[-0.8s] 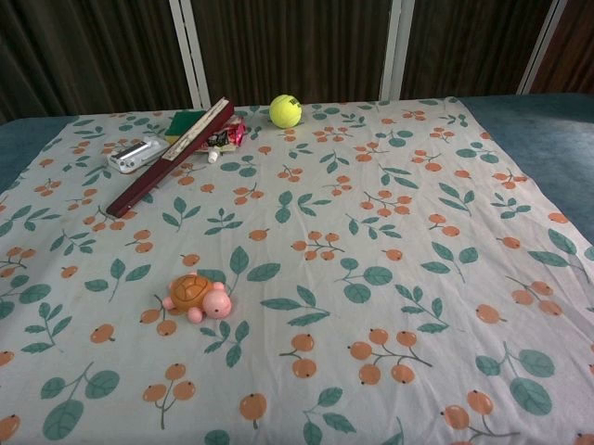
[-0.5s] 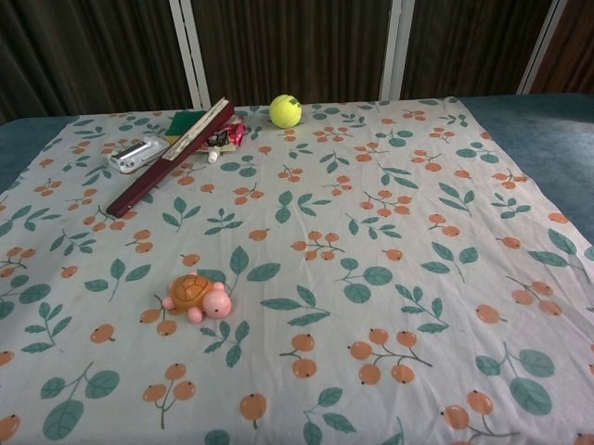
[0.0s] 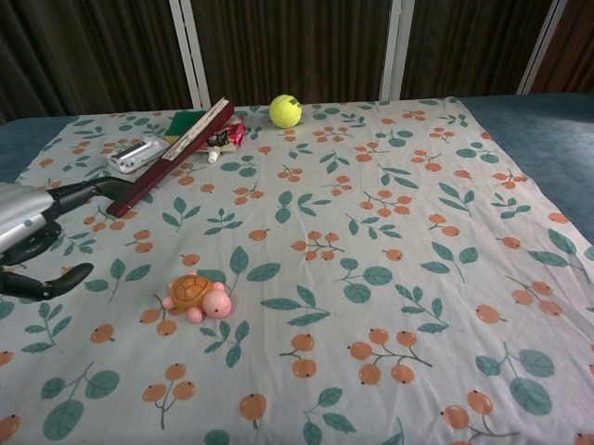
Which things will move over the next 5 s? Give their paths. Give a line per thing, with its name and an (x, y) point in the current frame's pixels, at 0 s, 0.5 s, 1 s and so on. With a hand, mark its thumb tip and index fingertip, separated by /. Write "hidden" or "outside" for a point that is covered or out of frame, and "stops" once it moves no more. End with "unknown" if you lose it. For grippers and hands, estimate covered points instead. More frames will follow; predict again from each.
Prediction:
pink toy turtle with orange shell: (197, 297) (197, 297) (196, 298) (186, 296) (179, 291) (178, 297) (177, 302) (168, 300) (169, 295) (178, 297) (180, 298)
silver robot hand: (90, 267)/(133, 193) (146, 290)/(184, 237) (189, 309)/(216, 279) (187, 300)/(203, 284) (184, 283)/(197, 280) (179, 299)/(208, 271) (173, 316)/(207, 274) (166, 312)/(183, 286) (170, 304)/(183, 282) (167, 309)/(210, 245) outside

